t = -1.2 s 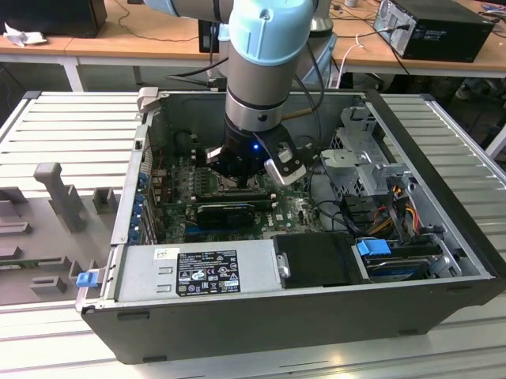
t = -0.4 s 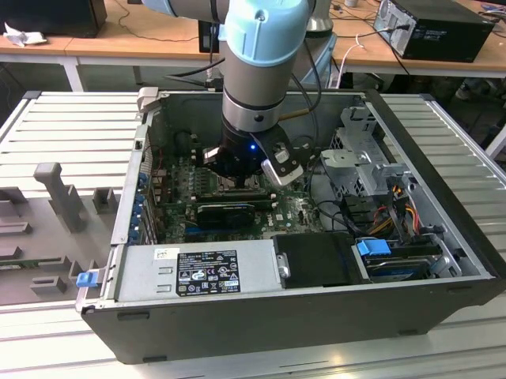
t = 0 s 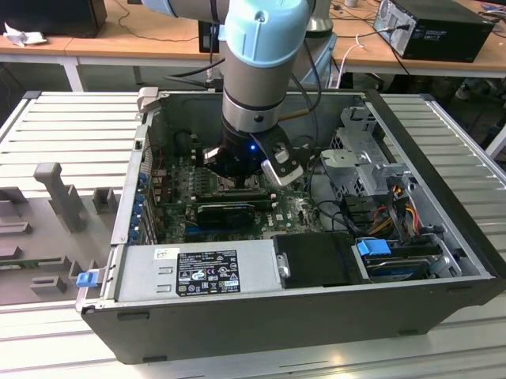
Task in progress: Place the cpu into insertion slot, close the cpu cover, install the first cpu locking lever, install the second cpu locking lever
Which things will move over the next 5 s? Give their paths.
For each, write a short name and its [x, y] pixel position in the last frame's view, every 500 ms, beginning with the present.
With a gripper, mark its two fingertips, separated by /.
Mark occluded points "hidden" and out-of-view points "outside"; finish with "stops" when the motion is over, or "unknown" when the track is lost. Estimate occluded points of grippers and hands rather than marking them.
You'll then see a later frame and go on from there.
gripper: [239, 185]/[239, 185] [239, 186]/[239, 186] [239, 186]/[239, 186] [236, 186]/[236, 187] [230, 188]/[229, 188] [226, 192]/[225, 192] [220, 193]/[220, 193] [220, 195]/[220, 195] [217, 195]/[217, 195] stops

